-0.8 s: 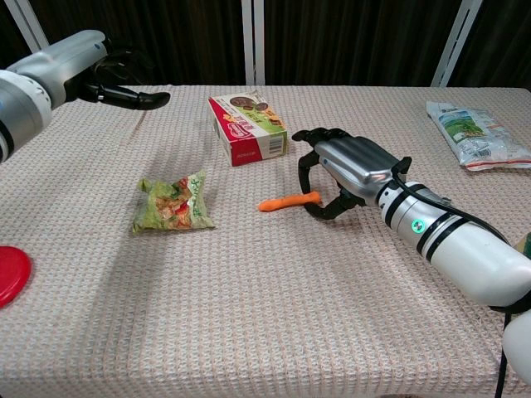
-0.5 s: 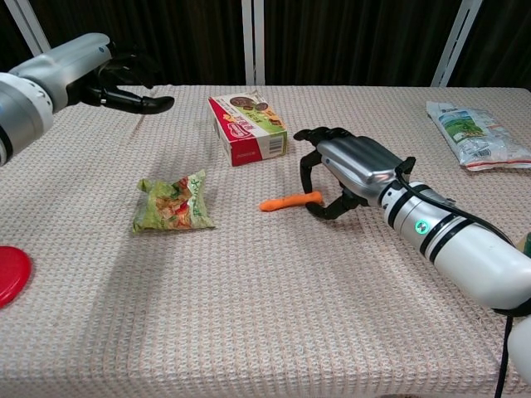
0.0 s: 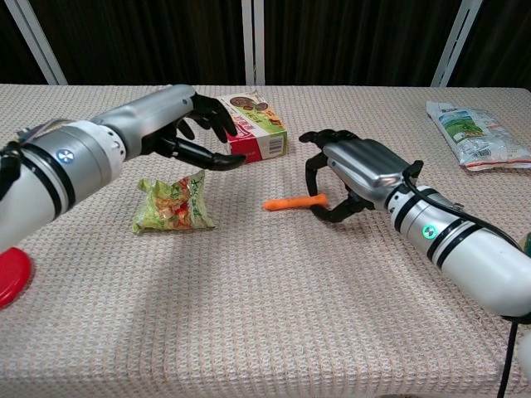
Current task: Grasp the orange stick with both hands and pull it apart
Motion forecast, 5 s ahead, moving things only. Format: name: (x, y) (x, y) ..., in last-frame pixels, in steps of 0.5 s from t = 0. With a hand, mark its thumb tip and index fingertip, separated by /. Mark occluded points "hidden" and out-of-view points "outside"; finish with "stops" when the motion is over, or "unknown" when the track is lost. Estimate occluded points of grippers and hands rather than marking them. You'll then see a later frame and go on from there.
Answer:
orange stick: (295, 202) (300, 204) (298, 202) (299, 201) (298, 202) (298, 203) (298, 204) (298, 205) (297, 205) (297, 204) (296, 192)
left robot hand: (243, 158)/(234, 133) (269, 181)/(260, 155) (276, 194)/(271, 166) (277, 201)/(272, 178) (276, 208)/(272, 188) (276, 213)/(273, 194) (278, 213)/(277, 195) (280, 212)/(279, 197) (280, 211)/(278, 198) (280, 210)/(279, 197) (282, 198)/(280, 185)

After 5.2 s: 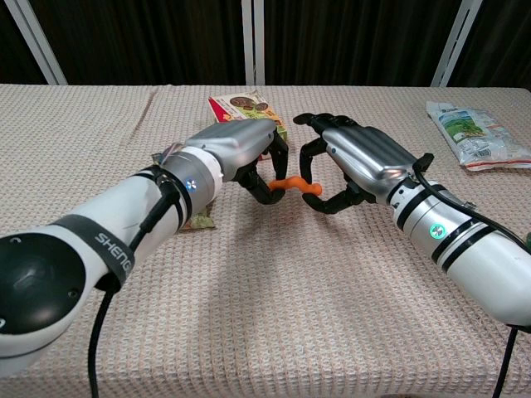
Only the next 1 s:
orange stick: (295, 184) (286, 153) (353, 118)
left robot hand: (282, 192)/(280, 178) (258, 155)/(256, 143) (181, 108)/(176, 95)
right robot hand: (305, 197)/(307, 182) (314, 164)/(316, 150) (360, 126)/(364, 113)

